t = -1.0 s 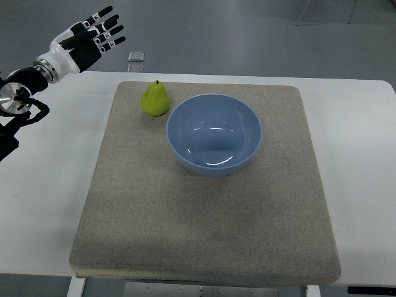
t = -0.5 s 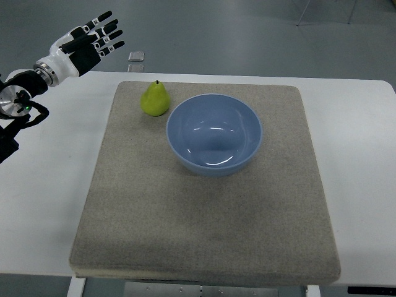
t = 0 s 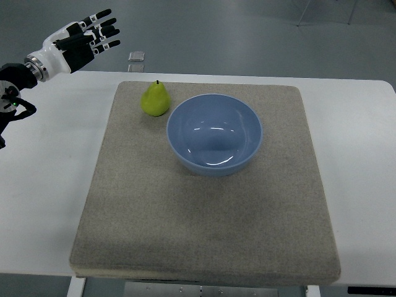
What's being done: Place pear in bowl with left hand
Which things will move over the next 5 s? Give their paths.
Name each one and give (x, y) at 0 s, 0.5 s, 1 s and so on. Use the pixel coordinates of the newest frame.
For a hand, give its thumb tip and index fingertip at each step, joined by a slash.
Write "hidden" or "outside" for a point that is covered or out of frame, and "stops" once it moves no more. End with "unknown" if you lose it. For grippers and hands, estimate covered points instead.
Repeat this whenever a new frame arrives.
green pear: (155, 100) (155, 100) (155, 100) (154, 99) (147, 92) (141, 85) (169, 97) (196, 108) (203, 131) (205, 139) (206, 139)
white and black robot hand: (114, 29)/(110, 11) (130, 81)/(135, 44) (139, 100)/(150, 63) (145, 114)/(162, 78) (142, 109)/(156, 77) (140, 104)/(152, 76) (164, 116)/(183, 88) (187, 129)/(213, 101) (192, 134)/(230, 97) (195, 109)/(225, 57) (164, 57)/(167, 13)

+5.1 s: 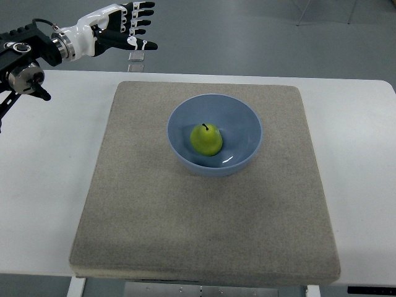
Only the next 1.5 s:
white and black robot hand: (157, 46)/(154, 4) (114, 21)/(104, 2) (103, 20)/(96, 7) (95, 19)/(89, 11)

